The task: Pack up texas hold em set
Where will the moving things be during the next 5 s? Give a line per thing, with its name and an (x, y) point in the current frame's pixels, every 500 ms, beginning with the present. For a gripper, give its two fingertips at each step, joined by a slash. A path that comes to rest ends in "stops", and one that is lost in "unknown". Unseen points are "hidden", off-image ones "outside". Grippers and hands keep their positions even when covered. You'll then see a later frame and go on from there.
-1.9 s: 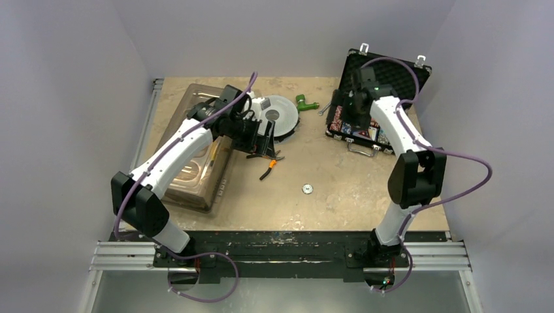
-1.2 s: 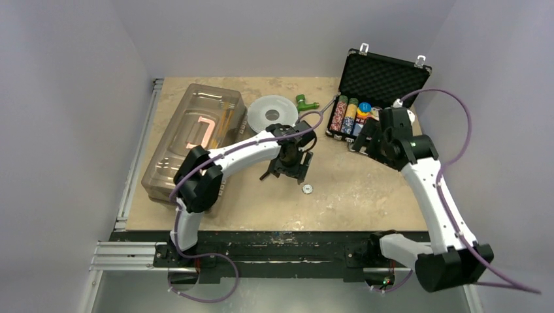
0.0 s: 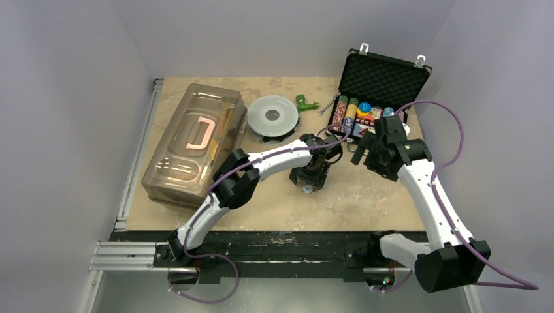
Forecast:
white poker chip: (307, 188) (307, 188) (307, 188) (302, 188) (290, 187) (326, 208) (351, 222) (351, 222) (350, 222) (342, 215) (303, 185)
robot's left gripper: (298, 184)/(314, 190) (301, 187)/(311, 192) (301, 187)/(311, 191) (302, 187)/(309, 191) (289, 185)/(296, 189) (285, 180)/(289, 182) (277, 177)/(286, 181) (281, 175)/(296, 180) (280, 177)/(295, 181) (278, 177)/(293, 182) (272, 177)/(287, 182)
robot's right gripper: (356, 161)/(379, 173) (354, 163)/(377, 174) (354, 164)/(377, 175) (352, 164)/(375, 175) (342, 171)/(364, 181) (321, 176)/(339, 185) (332, 188)/(353, 196) (340, 218)/(361, 227) (335, 218)/(353, 228) (339, 217)/(346, 221) (305, 184)/(308, 185)

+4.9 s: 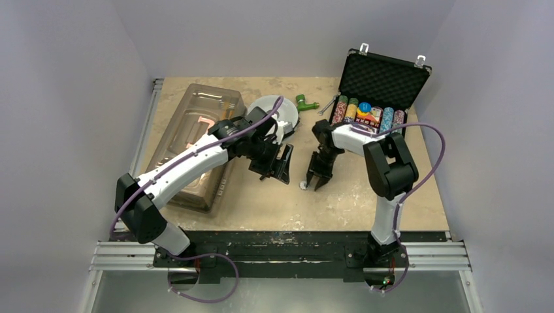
white poker chip: (304, 185) (297, 182) (297, 182) (297, 182) (297, 182) (297, 182) (298, 181) (302, 181) (308, 180) (310, 176) (312, 172)
robot's left gripper: (272, 177)/(288, 182) (266, 175)/(283, 181) (254, 169)/(272, 175) (254, 169)/(272, 176) (255, 169)/(273, 176) (257, 170)/(275, 176) (257, 170)/(275, 176) (252, 166)/(270, 167) (249, 158)/(266, 155) (259, 154)/(272, 145) (268, 143)/(279, 133)
robot's right gripper: (308, 187)/(313, 189) (293, 177)/(311, 178) (289, 182)/(299, 179) (289, 182)/(300, 179) (289, 182)/(298, 180) (289, 183)/(298, 180) (290, 183)/(298, 180) (291, 183)/(297, 180) (303, 179)/(309, 177) (305, 173)/(311, 171) (307, 170)/(313, 168)

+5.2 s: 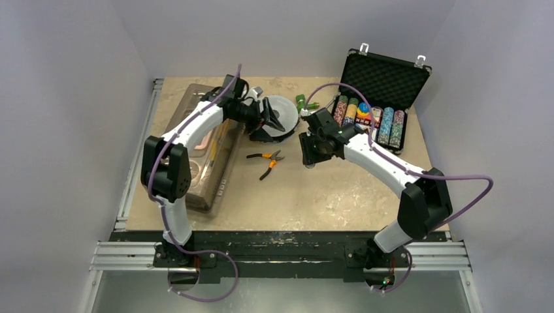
white poker chip: (310, 164) (309, 160) (308, 157) (308, 157) (307, 156) hidden (297, 149) (288, 146) (282, 146) (282, 147) (321, 147)
robot's left gripper: (275, 140)/(284, 131) (292, 144)/(299, 138) (300, 151)/(307, 145) (306, 154)/(311, 151) (309, 154)/(309, 154) (305, 155)/(305, 155) (298, 146)/(298, 146) (284, 140)/(284, 140) (284, 143)/(284, 143) (283, 142)/(284, 141) (261, 143)/(273, 140)
robot's right gripper: (304, 162)/(311, 160) (303, 156)/(310, 155) (303, 154)/(310, 152) (302, 153)/(309, 152) (301, 154)/(307, 152) (300, 157)/(309, 154) (297, 152)/(299, 154) (296, 145)/(298, 149) (286, 144)/(287, 147) (285, 147)/(285, 147) (322, 140)/(322, 140)

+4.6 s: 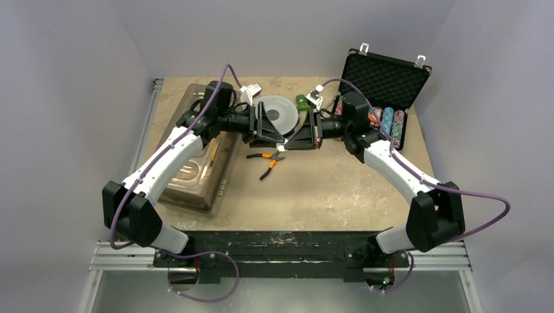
white poker chip: (281, 147) (336, 147) hidden hidden hidden hidden hidden hidden hidden hidden hidden
robot's left gripper: (278, 144)/(284, 140) (257, 145)/(269, 144) (255, 141)/(268, 142) stops
robot's right gripper: (286, 148)/(286, 148) (341, 146)/(341, 146) (398, 139)/(398, 139) (399, 146)/(399, 146) (399, 146)/(399, 146) (398, 146)/(398, 146) (397, 144)/(397, 144) (393, 145)/(393, 145) (393, 136)/(394, 144) (383, 88)/(392, 109) (382, 44)/(385, 64)

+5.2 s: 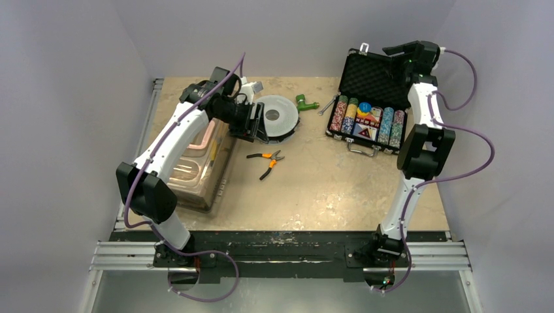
black poker set case: (376, 102) (375, 104) (372, 113) (368, 121) stops
robot's left gripper: (256, 141)/(268, 141) (255, 140)/(267, 141) (255, 140)/(267, 141) (254, 143)/(266, 144) (254, 144)/(266, 144) (256, 150)/(268, 151) (252, 158)/(264, 160) (254, 167)/(267, 169) (254, 166)/(267, 168) (250, 168)/(262, 170) (251, 170)/(264, 172)
robot's right gripper: (384, 49)/(384, 64) (383, 58)/(383, 61) (377, 83)/(377, 86) (367, 117)/(369, 123) (349, 126)/(356, 134) (339, 136)/(342, 138) (336, 147)/(338, 149) (336, 131)/(343, 136) (339, 134)/(342, 136) (337, 140)/(338, 141) (336, 139)/(344, 142)

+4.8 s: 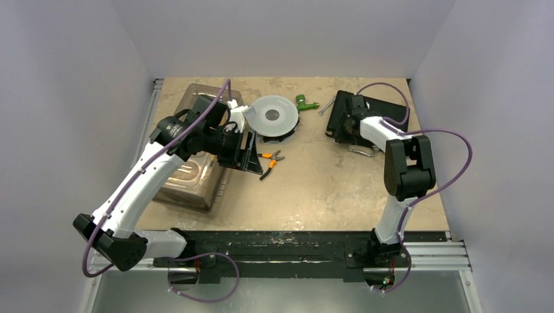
robot's left gripper: (249, 170)/(262, 172) (260, 163)/(272, 165) (261, 162)/(273, 164) (259, 162)/(272, 165) stops
robot's right gripper: (336, 140)/(342, 142) (336, 139)/(350, 141) (345, 157)/(354, 158) (330, 128)/(345, 130) (334, 140)/(347, 142) (337, 148)/(352, 150) (325, 134)/(329, 135) (326, 136)/(326, 136) (333, 139)/(333, 139) (334, 134)/(335, 134) (344, 124)/(346, 125)

